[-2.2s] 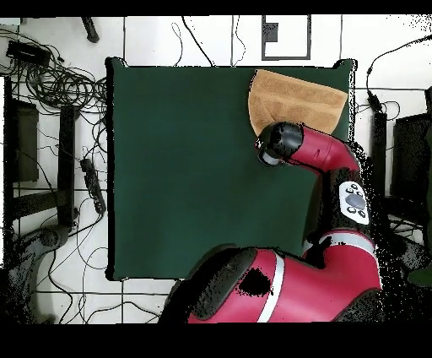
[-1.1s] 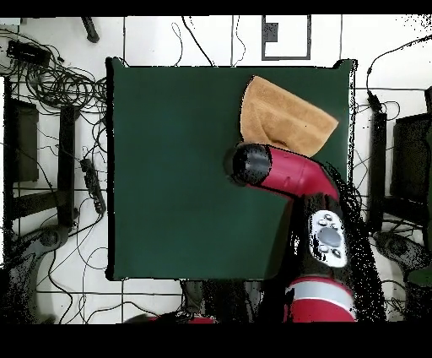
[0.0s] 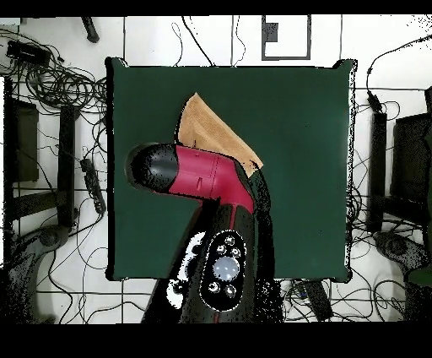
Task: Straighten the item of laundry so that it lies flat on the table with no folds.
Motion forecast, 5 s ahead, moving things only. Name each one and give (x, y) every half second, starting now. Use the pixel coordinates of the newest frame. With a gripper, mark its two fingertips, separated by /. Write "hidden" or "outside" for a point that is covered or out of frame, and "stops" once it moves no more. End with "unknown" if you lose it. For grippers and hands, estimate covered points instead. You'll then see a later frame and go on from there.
tan towel: (213, 142) (212, 144) (210, 148) (208, 152) (209, 156) (209, 159) (200, 164) (181, 175) (173, 183) (176, 179) (199, 173)
gripper: (187, 162)/(187, 162) (195, 160)/(195, 160) (200, 158)/(200, 158) (211, 157)/(211, 157) (191, 167)/(191, 167) (178, 176)/(178, 176) (170, 192)/(170, 192) (135, 204)/(135, 204) (127, 188)/(127, 188) (150, 180)/(150, 180) (209, 170)/(209, 170)

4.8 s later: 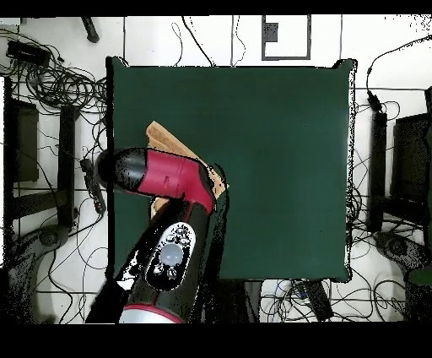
tan towel: (179, 174) (220, 173) (241, 172) (242, 169) stops
gripper: (168, 178)/(168, 178) (240, 168)/(240, 168) (274, 172)/(274, 172) (268, 160)/(270, 173) (272, 154)/(274, 170) (309, 126)/(313, 141) (346, 117)/(354, 129) (343, 133)/(352, 142) (351, 124)/(361, 135) (359, 116)/(370, 127) (352, 111)/(363, 122)

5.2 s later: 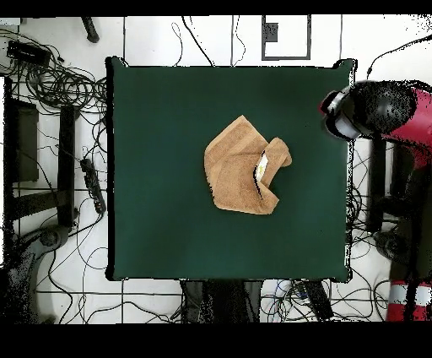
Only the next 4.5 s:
gripper: (333, 109)/(345, 119) (294, 104)/(307, 113) (279, 111)/(293, 119) (270, 120)/(283, 127) (266, 124)/(279, 131) (262, 134)/(274, 140) (262, 141)/(273, 147) (262, 141)/(273, 147) (266, 141)/(277, 148) (301, 147)/(312, 155)

